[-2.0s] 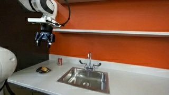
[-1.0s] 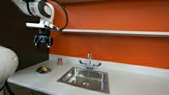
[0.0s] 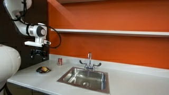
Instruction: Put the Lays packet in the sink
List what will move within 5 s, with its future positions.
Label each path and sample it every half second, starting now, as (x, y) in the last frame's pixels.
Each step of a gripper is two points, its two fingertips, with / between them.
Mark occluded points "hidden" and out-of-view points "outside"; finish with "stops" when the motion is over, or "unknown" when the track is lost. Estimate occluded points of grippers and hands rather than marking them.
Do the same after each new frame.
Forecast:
black and yellow Lays chip packet: (43, 70) (43, 70) (43, 70) (43, 70) (43, 70) (44, 70) (44, 70) (43, 70) (44, 69) (45, 68) (47, 63)
gripper: (43, 61)/(34, 60) (46, 65)/(38, 64) (46, 66)/(38, 65) (44, 67)/(36, 67) (44, 69)/(36, 68) (46, 70)/(38, 69) (46, 70)/(39, 69) (45, 70)/(42, 70) (44, 70)/(43, 70) (45, 68)/(45, 68) (47, 62)/(46, 62)

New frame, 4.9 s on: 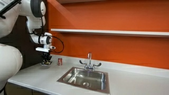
black and yellow Lays chip packet: (46, 63) (51, 61) (61, 62) (69, 63) (76, 64) (79, 70) (80, 78) (80, 82) stops
gripper: (46, 63)/(46, 63) (51, 61)/(50, 60) (61, 61)/(60, 61) (70, 62)/(70, 62) (76, 64)/(75, 64) (79, 70)/(79, 69) (79, 78)/(79, 78) (80, 83)/(79, 83) (80, 85)/(79, 85) (82, 85)/(78, 83) (83, 78)/(76, 76)

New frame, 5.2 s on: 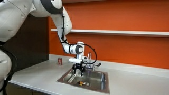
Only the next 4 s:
gripper: (82, 76)/(75, 74) (79, 74)/(71, 72) (72, 74)/(63, 72) (67, 74)/(58, 71) stops

